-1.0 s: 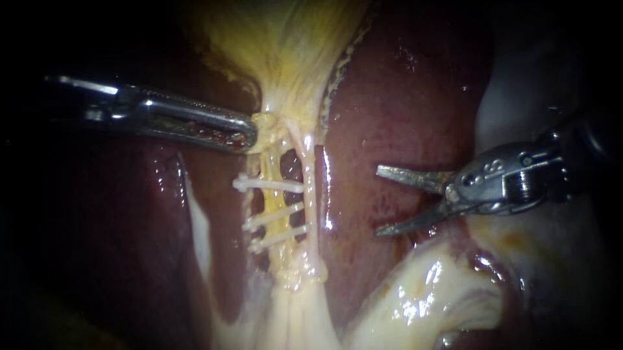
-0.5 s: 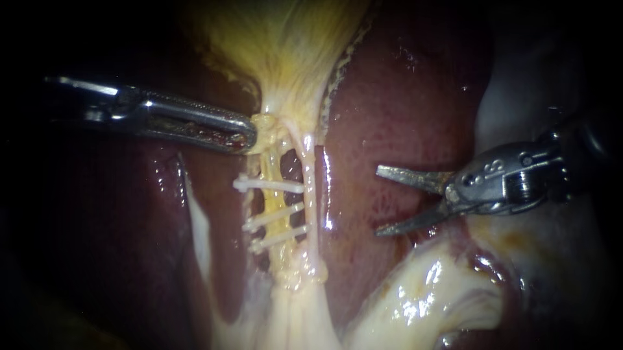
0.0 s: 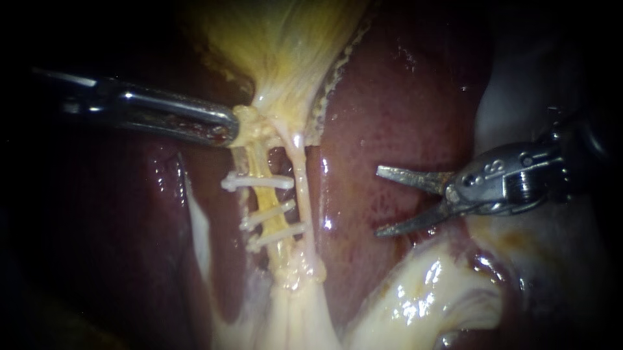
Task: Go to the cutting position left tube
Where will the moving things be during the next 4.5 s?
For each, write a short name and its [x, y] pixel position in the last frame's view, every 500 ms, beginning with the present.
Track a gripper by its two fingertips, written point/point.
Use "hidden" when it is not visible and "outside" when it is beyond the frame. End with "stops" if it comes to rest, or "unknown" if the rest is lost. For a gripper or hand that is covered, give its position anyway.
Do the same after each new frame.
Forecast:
yellow tube with white clips: [268, 205] [250, 197] [250, 197] [250, 197] [250, 197] [249, 198] [246, 199] [241, 199] [233, 199] [226, 200]
thin pink tube: [303, 195] [284, 188] stops
left gripper: [238, 122]/[234, 136] [208, 107]/[203, 122] [209, 108]/[204, 122] [209, 108]/[205, 122] [210, 109]/[206, 123] [211, 110]/[207, 124] stops
right gripper: [377, 170]/[375, 233] [377, 170]/[375, 234] [336, 173]/[335, 233] [296, 175]/[291, 231] [272, 179]/[261, 229] [267, 176]/[248, 219] [247, 181]/[231, 219] [225, 185]/[212, 219] [193, 185]/[189, 222] [176, 185]/[178, 224]

